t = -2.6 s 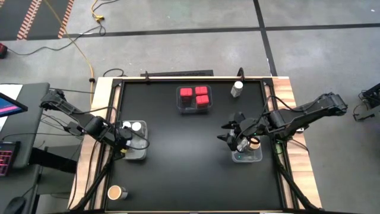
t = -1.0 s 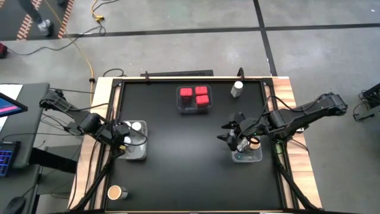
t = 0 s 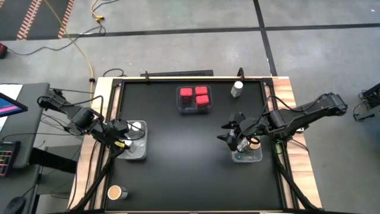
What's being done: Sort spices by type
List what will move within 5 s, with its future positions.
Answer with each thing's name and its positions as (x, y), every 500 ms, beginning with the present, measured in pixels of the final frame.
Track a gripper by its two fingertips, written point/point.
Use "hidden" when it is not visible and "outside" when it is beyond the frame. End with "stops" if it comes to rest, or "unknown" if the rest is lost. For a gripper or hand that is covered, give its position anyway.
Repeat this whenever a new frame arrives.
robot's left gripper: (128, 140)/(129, 148) (131, 148)/(129, 158) (131, 169)/(128, 180) (123, 190)/(118, 202) (119, 189)/(111, 200) (118, 186)/(111, 197) (118, 186)/(111, 198) (117, 187)/(107, 202) (118, 189)/(109, 204) (120, 188)/(110, 201) (121, 187)/(114, 199)
robot's right gripper: (217, 137)/(221, 127) (217, 137)/(222, 128) (219, 137)/(224, 128) (220, 138)/(225, 128) (220, 141)/(226, 133) (219, 143)/(225, 136) (219, 142)/(225, 136) (219, 142)/(225, 136) (215, 146)/(222, 139) (213, 148)/(219, 141) (213, 149)/(219, 142)

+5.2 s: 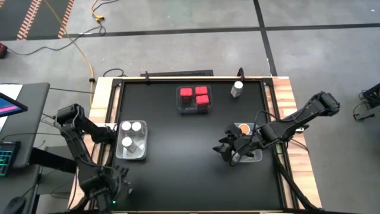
spice jar with wooden lid: (122, 189) (153, 174) (176, 146) (187, 138) (196, 135) (198, 135) (202, 135) (198, 134) (198, 133) (198, 133) (193, 132)
robot's left gripper: (123, 184)/(117, 196) (147, 167)/(146, 179) (168, 137)/(175, 144) (182, 126)/(192, 130) (191, 132)/(201, 135) (192, 132)/(203, 135) (197, 131)/(207, 134) (194, 131)/(205, 134) (193, 130)/(203, 134) (192, 129)/(201, 134) (185, 129)/(195, 133)
robot's right gripper: (213, 150)/(219, 142) (228, 145)/(231, 135) (242, 138)/(244, 128) stops

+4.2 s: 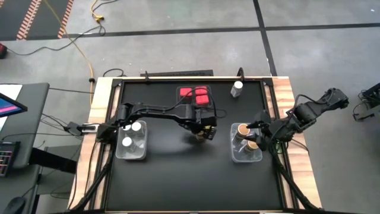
spice jar with wooden lid: (200, 134) (196, 133) (192, 132) (191, 132) (191, 132) hidden (191, 132) stops
robot's left gripper: (196, 129)/(206, 134) (185, 129)/(195, 134) (185, 128)/(195, 133) (184, 128)/(197, 134) (183, 121)/(195, 131) (190, 125)/(193, 141) (174, 127)/(175, 143) (151, 124)/(152, 139) (148, 124)/(149, 139) stops
robot's right gripper: (244, 139)/(247, 128) (244, 139)/(247, 128) (244, 139)/(247, 128) (244, 139)/(247, 128) (244, 139)/(246, 127) (230, 135)/(235, 125) (208, 133)/(214, 125) (190, 123)/(201, 118) (181, 119)/(193, 115) (180, 120)/(195, 116) (182, 124)/(197, 121)

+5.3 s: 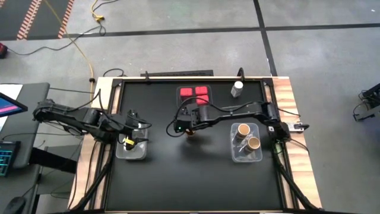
spice jar with wooden lid: (191, 132) (191, 132) (191, 132) (191, 132) (191, 139) (189, 147) (198, 146) (209, 147) stops
robot's right gripper: (182, 124)/(197, 122) (183, 127)/(198, 124) (184, 129)/(198, 127) (186, 130)/(197, 128) (190, 138)/(197, 129) (189, 148)/(189, 135) (201, 147)/(198, 135) (209, 151)/(203, 140) (207, 150)/(201, 138) stops

